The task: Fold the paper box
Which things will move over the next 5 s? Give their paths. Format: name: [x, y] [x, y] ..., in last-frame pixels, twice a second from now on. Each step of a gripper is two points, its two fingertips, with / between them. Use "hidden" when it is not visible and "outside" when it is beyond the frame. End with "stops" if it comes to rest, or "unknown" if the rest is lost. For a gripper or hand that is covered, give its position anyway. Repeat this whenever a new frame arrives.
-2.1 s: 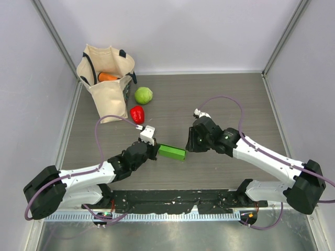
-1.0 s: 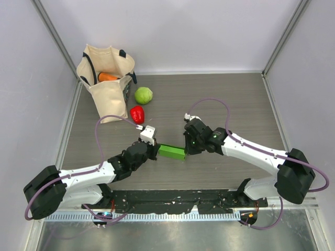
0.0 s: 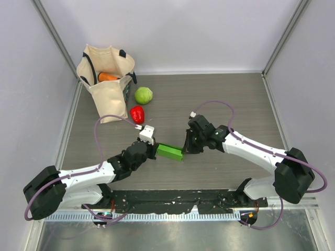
robot's left gripper: [159, 144]/[159, 144] [159, 145]/[159, 145] [158, 144]/[158, 144] [159, 145]/[159, 145] [159, 145]/[159, 145] [159, 145]/[159, 145] [156, 147]/[160, 148] [144, 153]/[154, 154] [150, 150]/[157, 145] [155, 149]/[160, 144] [156, 148]/[159, 145]
robot's right gripper: [183, 153]/[183, 153] [184, 154]/[184, 154] [180, 155]/[183, 155] [178, 154]/[189, 151] [174, 160]/[182, 149] [172, 156]/[176, 148] [173, 154]/[175, 150] stops

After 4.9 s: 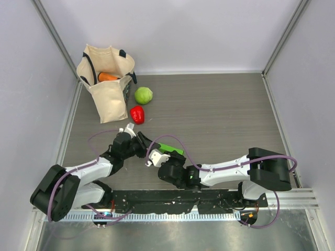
green paper box: [170, 150] [170, 151] [170, 152] [171, 152] [171, 150] [173, 143] [175, 141] hidden hidden [198, 134] [205, 138]
robot's left gripper: [156, 148]/[159, 145] [156, 147]/[158, 146] [156, 147]/[158, 145] [156, 147]/[158, 145] [156, 146]/[158, 145] [152, 154]/[152, 154] [141, 147]/[147, 144] [130, 143]/[137, 141] [132, 145]/[139, 144] [135, 145]/[142, 145] [137, 146]/[145, 146]
robot's right gripper: [171, 155]/[174, 151] [172, 155]/[182, 146] [179, 156]/[189, 157] [178, 154]/[184, 155] [180, 156]/[182, 156] [183, 164]/[183, 164] [176, 149]/[186, 145] [173, 149]/[179, 140] [169, 139]/[175, 131] [194, 125]/[201, 120] [180, 129]/[190, 124]

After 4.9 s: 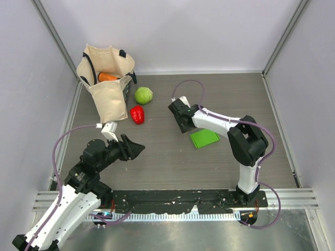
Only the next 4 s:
green paper box: [205, 138] [206, 138] [218, 138] [234, 136] [249, 134] [259, 131] [263, 131] hidden [263, 131]
robot's left gripper: [137, 146]/[144, 146] [137, 145]/[144, 145] [138, 145]/[145, 146] [139, 146]/[145, 146] [140, 147]/[147, 147] [140, 147]/[147, 147] [139, 146]/[146, 147] [133, 141]/[147, 142] [126, 124]/[142, 125]
robot's right gripper: [187, 129]/[197, 124] [185, 142]/[193, 137] [196, 143]/[203, 138] [221, 137]/[225, 135] [236, 135]/[239, 133] [243, 133]/[247, 131] [248, 129]/[253, 128] [227, 113]/[239, 112] [218, 110]/[237, 110]

